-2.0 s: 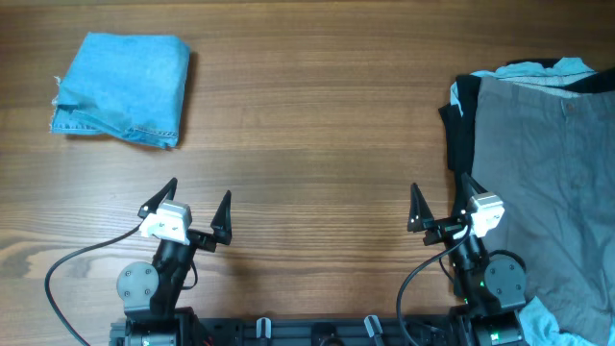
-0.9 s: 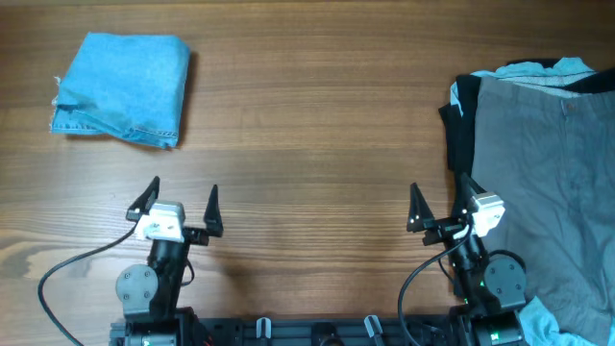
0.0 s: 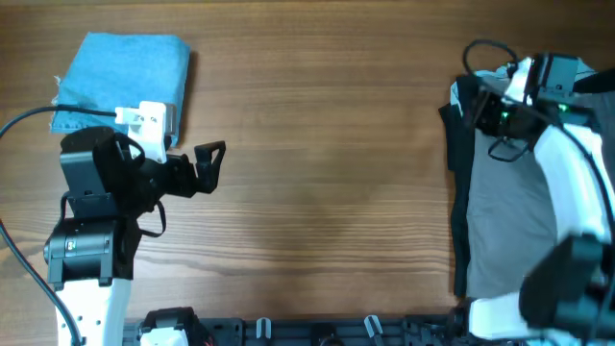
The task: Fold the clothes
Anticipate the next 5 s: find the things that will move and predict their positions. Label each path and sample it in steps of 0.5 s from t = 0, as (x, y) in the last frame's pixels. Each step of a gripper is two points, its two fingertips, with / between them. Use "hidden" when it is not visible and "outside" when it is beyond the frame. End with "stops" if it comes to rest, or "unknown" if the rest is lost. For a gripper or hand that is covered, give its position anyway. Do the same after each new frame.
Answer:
grey shorts: (548, 200) (548, 200) (548, 200) (534, 183) (403, 179) (357, 180) (338, 175) (265, 152) (270, 153) (271, 153) (299, 137)
folded blue denim shorts: (123, 89) (123, 89) (123, 89) (123, 89) (123, 89) (123, 89) (123, 89) (82, 81) stops
robot's left gripper: (173, 137)/(222, 145) (179, 136)/(225, 142) (180, 142)/(226, 147) (180, 141)/(225, 146) (107, 123)/(172, 123) (258, 124)/(292, 138) (279, 132)/(279, 132) (155, 126)/(160, 122) (154, 136)/(173, 128) (203, 188)/(223, 182) (198, 190)/(224, 183)
robot's right gripper: (463, 111)/(488, 122) (475, 146)/(496, 153) (475, 130)/(495, 136) (502, 117)/(502, 117) (223, 200)/(251, 168) (381, 77)/(424, 78) (383, 76)/(428, 78) (370, 109)/(400, 112) (373, 124)/(402, 126) (369, 95)/(389, 97) (400, 32)/(435, 41)

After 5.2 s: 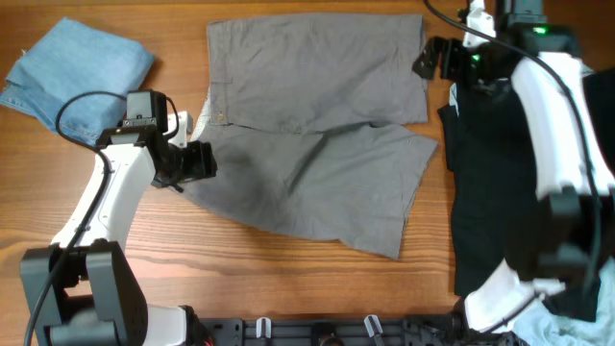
grey shorts: (313, 129) (313, 129) (316, 128) (319, 128) (319, 128) (313, 131) (304, 139) (290, 149) (285, 147) (273, 149) (264, 150)
robot's left gripper: (185, 174)/(216, 168) (181, 180)/(185, 178) (190, 178)/(190, 178) (183, 190)/(204, 176) (195, 190)/(195, 190) (184, 194)/(184, 194) (164, 173)/(164, 173) (119, 164)/(119, 164) (124, 144)/(124, 144) (105, 170)/(105, 170) (84, 154)/(118, 128)
robot's right gripper: (413, 70)/(453, 80) (383, 174)/(426, 184) (377, 252)/(390, 260) (391, 247)/(407, 256) (382, 237)/(409, 260) (391, 250)/(403, 262) (409, 195)/(410, 196) (423, 121)/(423, 121) (389, 109)/(390, 109) (405, 142)/(405, 142) (368, 94)/(404, 101)

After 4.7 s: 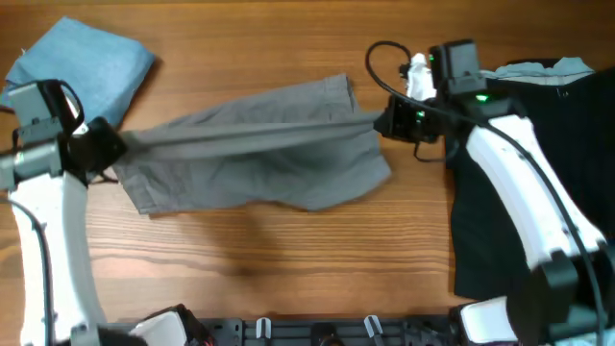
grey shorts: (264, 151) (263, 150) (269, 151) (312, 157) stops
robot's left gripper: (105, 148)/(105, 148) (103, 178)/(135, 156) (145, 192)/(170, 176) (166, 145)/(199, 142) (173, 151)/(187, 137) (184, 145)/(187, 141) (190, 147)/(190, 147) (186, 145)/(186, 145) (182, 140)/(182, 140) stops
robot's right gripper: (377, 122)/(377, 122) (385, 142)/(419, 151) (388, 182)/(389, 182) (407, 150)/(437, 158) (395, 124)/(429, 129) (392, 91)/(427, 95) (390, 106)/(412, 109) (407, 92)/(408, 92) (402, 99)/(426, 104) (405, 103)/(419, 111) (404, 102)/(418, 111)

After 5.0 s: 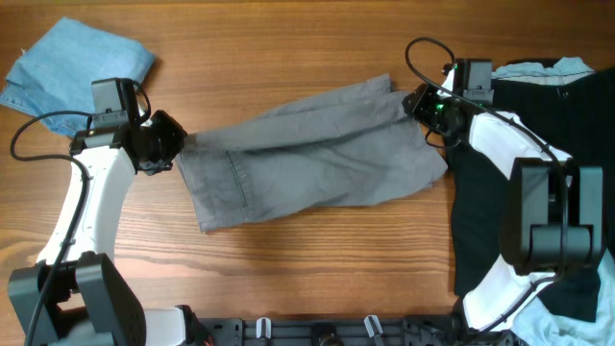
grey shorts: (313, 157) (313, 159) (313, 161) (312, 163) (313, 161) (313, 159) (314, 158) (315, 158) (310, 157) (309, 158) (268, 166)
robot's left gripper: (181, 140)/(181, 140) (182, 152)/(182, 152) (179, 244)/(179, 244) (177, 203)/(177, 203) (170, 171)/(173, 167) (170, 188)/(188, 173) (203, 176)/(203, 176) (212, 180)/(222, 176) (209, 126)/(219, 121) (226, 201)/(238, 195) (155, 175)/(174, 158)
robot's right gripper: (404, 102)/(418, 111) (421, 90)/(421, 90) (467, 103)/(467, 103) (436, 79)/(436, 79) (416, 72)/(420, 73) (408, 117)/(435, 127) (380, 132)/(380, 132) (389, 86)/(389, 86) (380, 150)/(384, 151) (392, 181)/(394, 182) (389, 149)/(396, 151)

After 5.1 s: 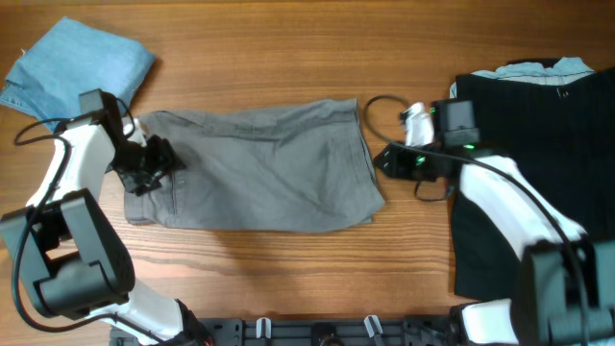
grey shorts: (258, 168) (291, 167) (290, 168) (304, 171) (308, 176) (303, 183) (304, 181) (305, 181) (302, 167) (301, 160) (301, 160)
robot's left gripper: (164, 182)/(185, 166) (171, 185)/(197, 171) (144, 195)/(177, 175) (184, 185)/(188, 183) (163, 149)/(164, 149) (301, 149)/(301, 149) (269, 144)/(284, 143) (259, 195)/(263, 195) (263, 172)/(263, 172) (223, 129)/(269, 122) (223, 180)/(266, 157)
robot's right gripper: (373, 164)/(381, 165) (390, 176)/(407, 184) (380, 164)/(387, 166) (379, 166)/(385, 168) (378, 166)/(385, 168) (377, 166)/(386, 169) (372, 155)/(380, 155) (338, 202)/(339, 202) (346, 158)/(347, 158) (357, 146)/(358, 146) (356, 159)/(357, 159)

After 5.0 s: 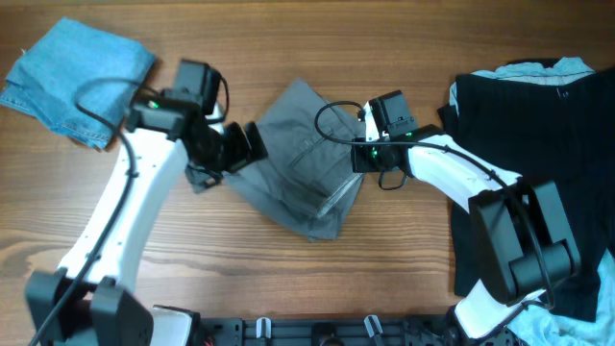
grey shorts: (301, 160) (304, 157) (297, 147) (280, 132) (264, 116) (233, 78) (177, 28) (115, 67) (114, 72) (108, 70) (104, 69)
robot's left gripper: (223, 180)/(266, 157) (267, 209)/(290, 176) (251, 180)/(253, 177) (245, 174)/(258, 152) (260, 162)/(261, 161) (243, 109)/(244, 108) outside (48, 91)/(55, 68) (114, 63)/(114, 63) (135, 68)/(159, 66) (178, 102)/(234, 118)
robot's right gripper: (356, 159)/(357, 159) (356, 159)/(357, 159) (346, 162)/(348, 161) (337, 165)/(339, 165) (347, 169)/(347, 169) (356, 141)/(357, 141) (357, 143)/(358, 143) (359, 154)/(360, 154) (360, 157)/(361, 157) (390, 135)/(406, 131) (413, 161)/(468, 138)

